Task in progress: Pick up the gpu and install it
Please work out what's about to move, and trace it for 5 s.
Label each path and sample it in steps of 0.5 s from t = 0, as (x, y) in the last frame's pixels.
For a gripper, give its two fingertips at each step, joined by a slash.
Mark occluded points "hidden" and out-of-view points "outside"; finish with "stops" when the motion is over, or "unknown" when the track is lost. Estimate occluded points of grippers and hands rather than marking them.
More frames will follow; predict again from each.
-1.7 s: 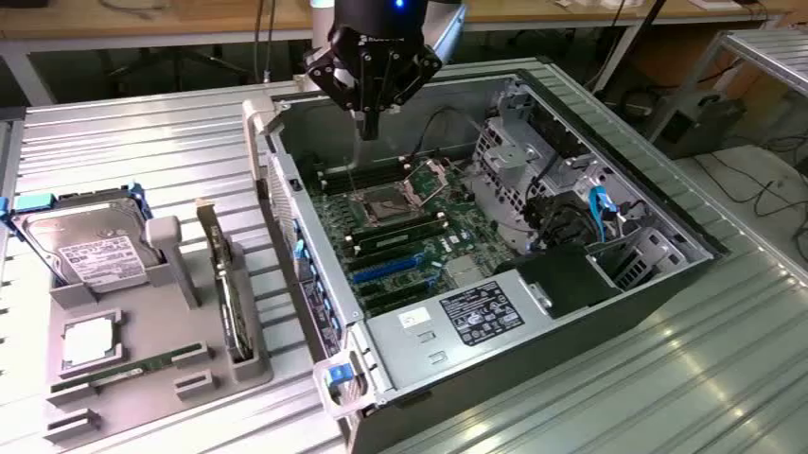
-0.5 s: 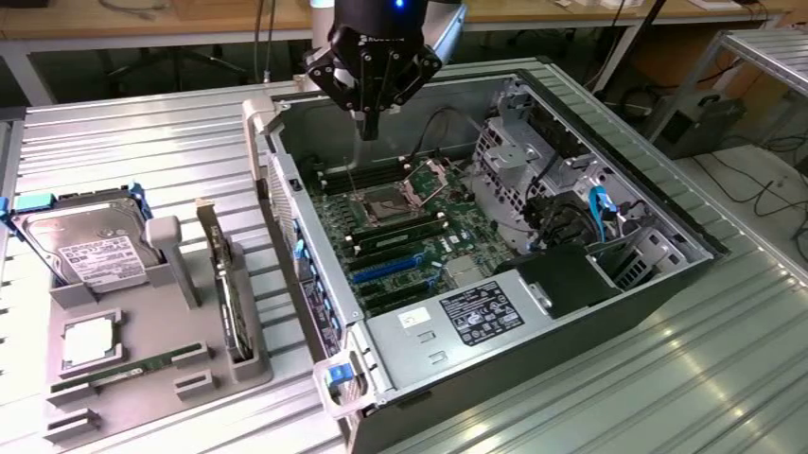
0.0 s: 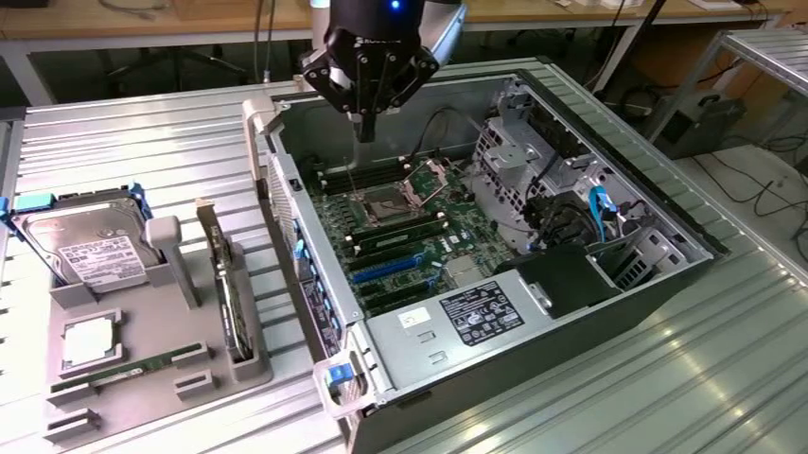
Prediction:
gripper: (365, 137)/(365, 137) (352, 146)/(352, 146) (339, 153)/(339, 153) (325, 162)/(324, 162) (309, 171)/(308, 171) (291, 179)/(291, 180) (259, 193)/(258, 193) (233, 204)/(232, 204) (210, 214)/(209, 214) stops

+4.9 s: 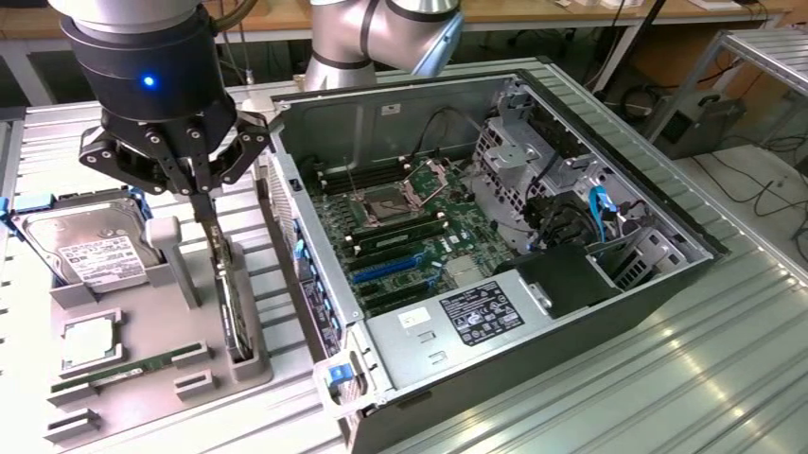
gripper: (209, 215)/(208, 215) (209, 215)/(208, 215) (218, 214)/(199, 217) (231, 211)/(184, 219) (233, 218)/(187, 226) (234, 229)/(190, 238) (236, 239)/(193, 247) (237, 247)/(195, 255) (238, 254)/(196, 262) (233, 261)/(192, 269) (232, 265)/(191, 273)

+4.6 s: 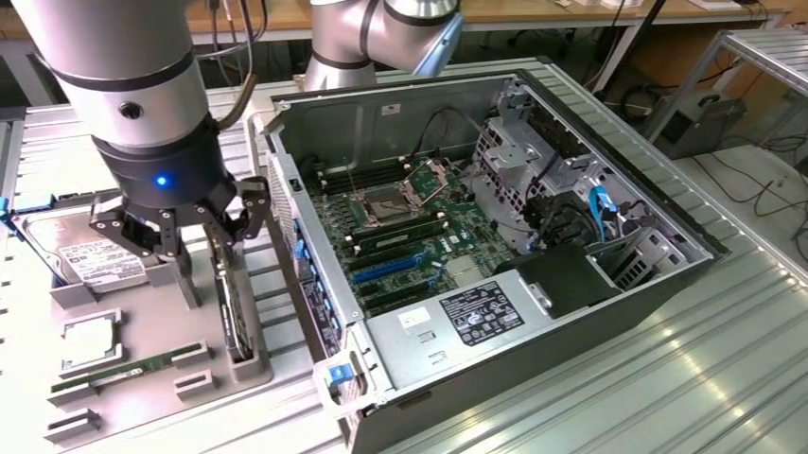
gripper: (233, 262)/(191, 270) (232, 266)/(192, 274) (235, 270)/(195, 278) (237, 275)/(197, 282) (238, 280)/(199, 286) (241, 283)/(202, 290) (242, 286)/(204, 293) stops

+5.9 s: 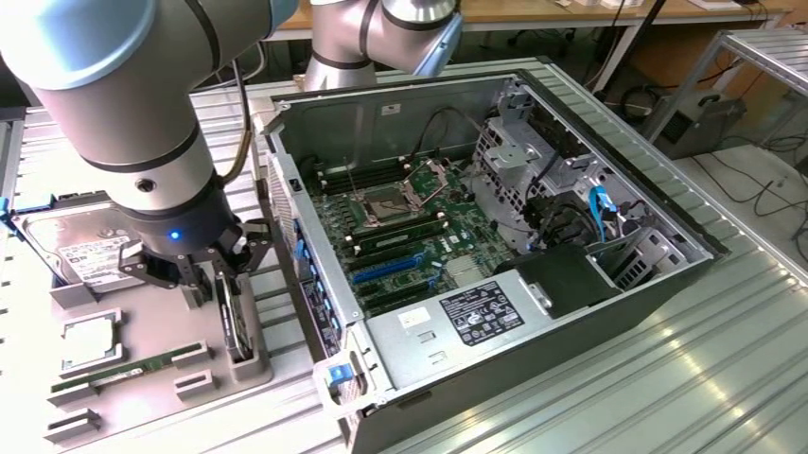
graphics card: (229, 288) (228, 288) (227, 288) (226, 289) (226, 288) (226, 288) (227, 285) (229, 282) (230, 279) (229, 274) (228, 268)
gripper: (239, 290)/(210, 296) (236, 291)/(214, 296) (233, 292)/(217, 295) (233, 291)/(217, 295) (233, 290)/(217, 294) (235, 287)/(219, 292) (238, 284)/(222, 288) (238, 281)/(222, 286) (237, 276)/(221, 282) (236, 272)/(220, 277) (235, 267)/(218, 272)

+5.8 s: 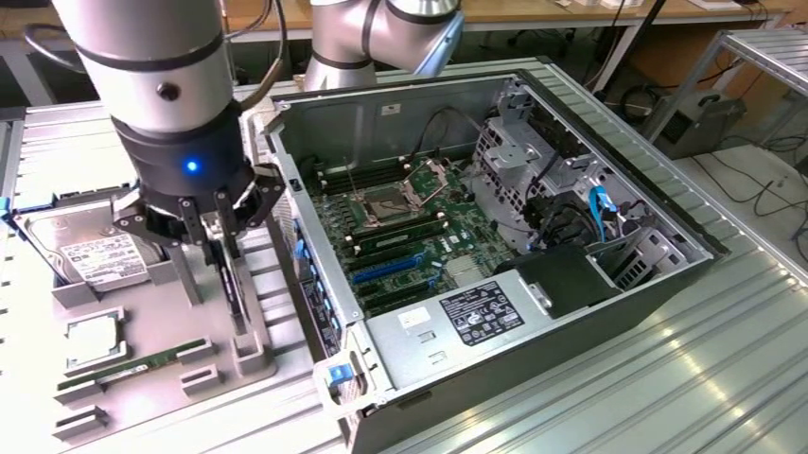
graphics card: (226, 260) (228, 247) (229, 235) (243, 217) (265, 201) (300, 187) (338, 175) (366, 170) (389, 165) (411, 160) (427, 161)
gripper: (233, 253)/(215, 258) (232, 239)/(213, 244) (235, 224)/(215, 229) (248, 204)/(227, 208) (265, 184)/(244, 188) (312, 157)/(292, 161) (340, 151)/(321, 154) (369, 145)/(350, 148) (399, 142)/(382, 145) (420, 141)/(405, 143) (444, 143)/(430, 146)

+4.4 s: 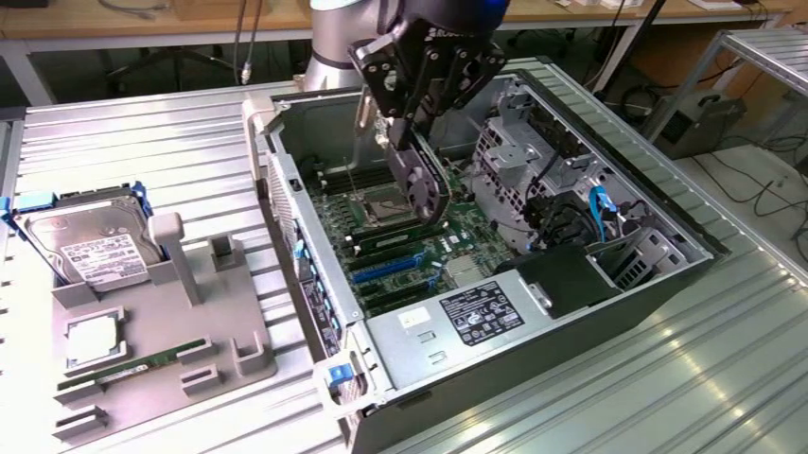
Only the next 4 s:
graphics card: (408, 160) (424, 161) (440, 161) (443, 161) stops
gripper: (416, 141)/(400, 144) (440, 142)/(426, 145) (451, 148)/(437, 151) (451, 148)/(437, 151) stops

